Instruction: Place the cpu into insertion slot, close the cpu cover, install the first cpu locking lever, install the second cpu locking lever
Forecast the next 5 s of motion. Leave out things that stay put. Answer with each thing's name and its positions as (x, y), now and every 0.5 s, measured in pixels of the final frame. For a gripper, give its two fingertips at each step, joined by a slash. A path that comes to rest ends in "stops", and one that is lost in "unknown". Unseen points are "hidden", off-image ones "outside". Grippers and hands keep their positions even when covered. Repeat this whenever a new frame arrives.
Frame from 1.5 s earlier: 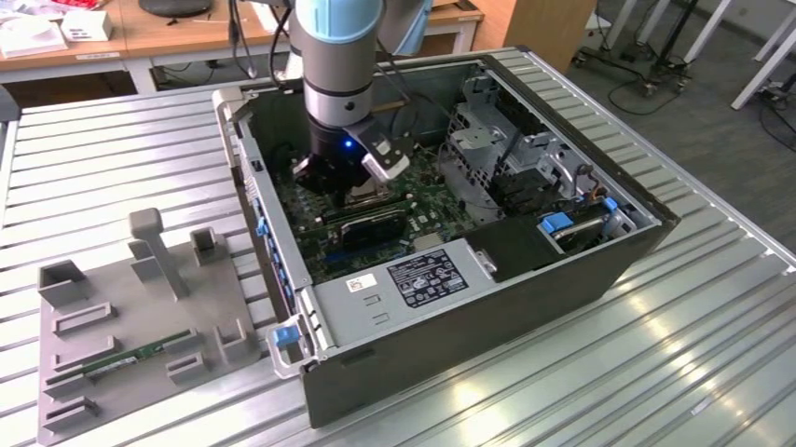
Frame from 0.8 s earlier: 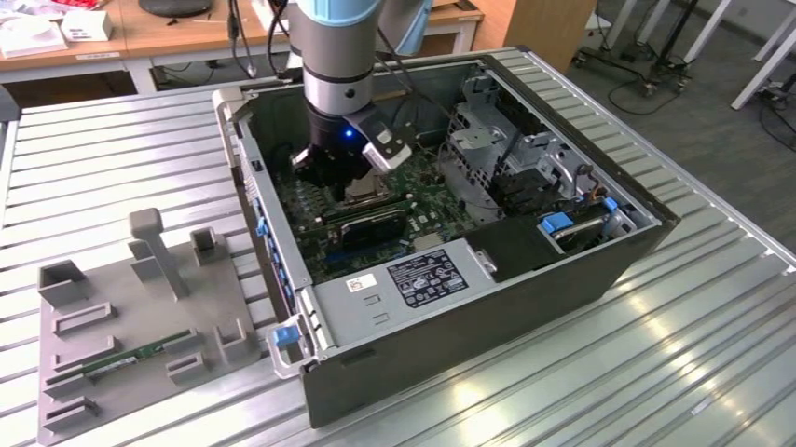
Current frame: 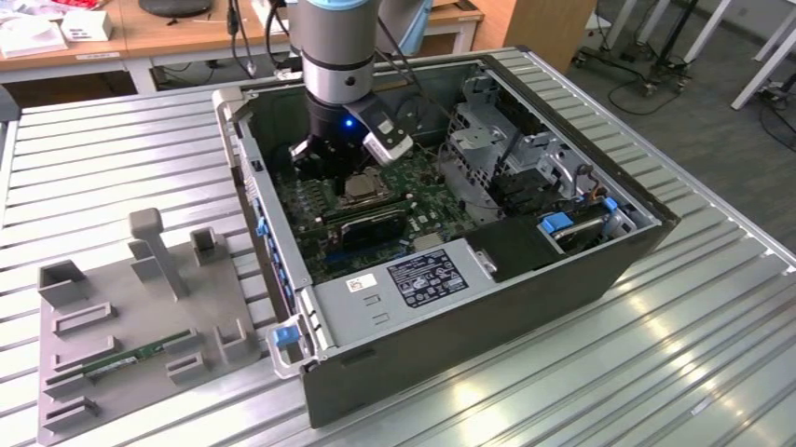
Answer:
gripper: (341, 195)/(340, 195) (340, 195)/(340, 195) (341, 195)/(340, 195) (343, 196)/(342, 197) (345, 197)/(345, 197) (353, 194)/(353, 194) (364, 190)/(363, 190) (367, 188)/(367, 188) (365, 184)/(365, 184) (363, 180)/(362, 180) (362, 178)/(362, 178)

